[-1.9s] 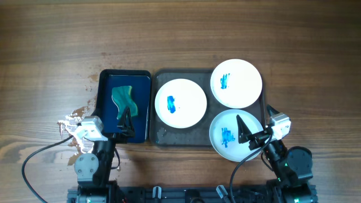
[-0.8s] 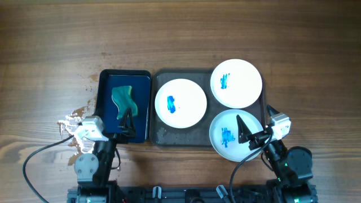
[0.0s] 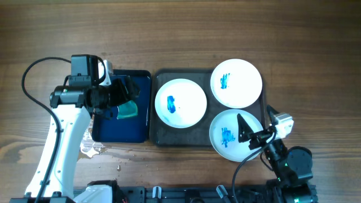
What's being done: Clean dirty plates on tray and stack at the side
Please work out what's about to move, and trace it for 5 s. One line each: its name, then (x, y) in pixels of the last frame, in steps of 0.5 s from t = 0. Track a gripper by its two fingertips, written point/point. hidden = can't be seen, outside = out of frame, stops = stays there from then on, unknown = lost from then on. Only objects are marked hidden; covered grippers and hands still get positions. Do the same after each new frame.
robot's left gripper: (114, 100)/(138, 89) (114, 100)/(138, 89) (114, 99)/(138, 88) (114, 99)/(138, 88) (114, 99)/(138, 88) (114, 99)/(138, 88) (114, 100)/(138, 89) (118, 107)/(131, 100) (122, 100)/(129, 96) (126, 97)/(126, 97) (111, 101)/(133, 93)
robot's right gripper: (239, 115)/(266, 106) (218, 129)/(234, 117) (209, 94)/(232, 95) (200, 92)/(221, 91) (201, 106)/(212, 108) (205, 104)/(205, 104) (208, 103)/(208, 103) (208, 105)/(208, 105) stops

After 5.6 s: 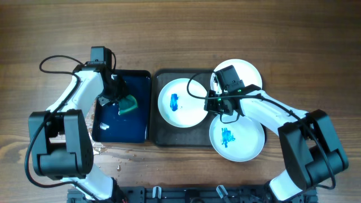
green sponge: (125, 100) (130, 98) hidden hidden (171, 101) (181, 106) (192, 104) (179, 102) (173, 111) (193, 111) (169, 108)
white plate with blue smear: (183, 103) (183, 103) (183, 103) (183, 104) (183, 104) (183, 104) (183, 104) (182, 106) (181, 109) (183, 110) (181, 111)
robot's left gripper: (116, 99)/(125, 94) (130, 95)/(130, 95) (120, 86)/(120, 86) (130, 94)/(130, 94) (171, 97)/(171, 97) (172, 102)/(172, 102) (201, 106)/(201, 106) (171, 99)/(171, 99) (171, 110)/(171, 110) (195, 108)/(195, 108) (159, 106)/(159, 106)

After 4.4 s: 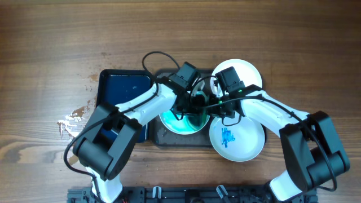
green sponge: (197, 112) (166, 107) (187, 117) (183, 103) (171, 107) (189, 115) (193, 114) (167, 110) (165, 109) (164, 110) (165, 104)
robot's left gripper: (201, 113)/(201, 113) (160, 104)/(160, 104) (193, 119)/(193, 119) (190, 101)/(190, 101) (163, 102)/(163, 102) (186, 112)/(186, 112) (198, 113)/(198, 113) (168, 104)/(168, 104) (167, 92)/(167, 92) (168, 100)/(175, 101) (169, 103)/(169, 103)

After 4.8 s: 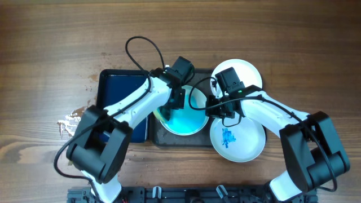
green sponge: (164, 110) (166, 96) (168, 86) (169, 87) (169, 86) (149, 86) (133, 100) (129, 103) stops
white plate with blue smear: (183, 111) (183, 110) (183, 110) (183, 110) (183, 110) (183, 110) (183, 110) (186, 108) (184, 106) (162, 103) (138, 86)
robot's left gripper: (167, 103)/(172, 103) (171, 93)/(171, 93) (153, 81)/(161, 81) (165, 83)/(178, 84) (168, 86)/(168, 86) (152, 83)/(152, 83) (116, 97)/(125, 94) (112, 87)/(125, 82) (78, 97)/(96, 78) (69, 101)/(87, 80) (69, 103)/(88, 81)
robot's right gripper: (208, 112)/(209, 112) (208, 112)/(209, 112) (208, 112)/(209, 112) (209, 113)/(209, 113) (209, 113)/(209, 113) (209, 113)/(209, 113) (209, 113)/(209, 113) (208, 111)/(208, 111) (213, 100)/(213, 100) (184, 95)/(185, 95) (161, 73)/(161, 72)

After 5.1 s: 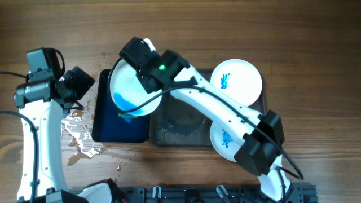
white plate with blue smear: (136, 87) (125, 80) (116, 70) (127, 73) (139, 76) (189, 76) (249, 76) (297, 76) stops
white plate with blue streaks: (236, 83) (236, 83) (236, 83) (236, 83) (236, 83) (236, 83) (236, 83) (236, 83) (236, 83) (230, 84) (226, 84)
robot's left gripper: (69, 103)/(88, 81) (68, 106)/(87, 84) (52, 116)/(64, 89) (54, 116)/(65, 89) (54, 116)/(66, 89) (75, 108)/(91, 85) (111, 95)/(133, 78) stops
robot's right gripper: (157, 72)/(158, 72) (132, 61)/(132, 61) (110, 56)/(110, 56) (116, 49)/(116, 49) (148, 46)/(148, 46) (236, 44)/(236, 44) (320, 93)/(320, 93) (296, 62)/(307, 72) (252, 80)/(265, 86) (246, 85)/(257, 90) (246, 83)/(258, 86)

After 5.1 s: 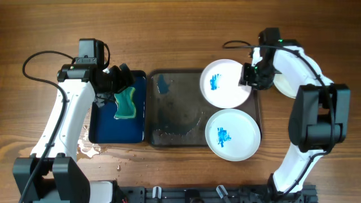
green sponge: (125, 103) (125, 103) (125, 103) (126, 103) (126, 98) (115, 77) (161, 92) (176, 107) (168, 106) (174, 103) (171, 105)
white plate with blue streaks: (226, 83) (215, 83) (197, 96) (188, 102) (188, 102) (188, 102) (186, 102) (177, 103) (168, 102) (174, 98) (172, 101)
robot's left gripper: (111, 96)/(133, 79) (112, 96)/(132, 82) (115, 95)/(129, 87) (120, 105)/(131, 100) (125, 95)/(125, 95) (106, 79)/(106, 79) (174, 91)/(174, 91) (180, 106)/(180, 105) (164, 105)/(164, 105) (176, 99)/(176, 99) (172, 102)/(172, 102)
robot's right gripper: (240, 85)/(251, 87) (236, 86)/(240, 86) (216, 99)/(216, 99) (212, 100)/(213, 100) (213, 100)/(213, 100) (213, 100)/(213, 100) (208, 99)/(209, 99) (206, 101)/(206, 101) (200, 100)/(212, 101) (195, 96)/(201, 97) (196, 100)/(197, 100)

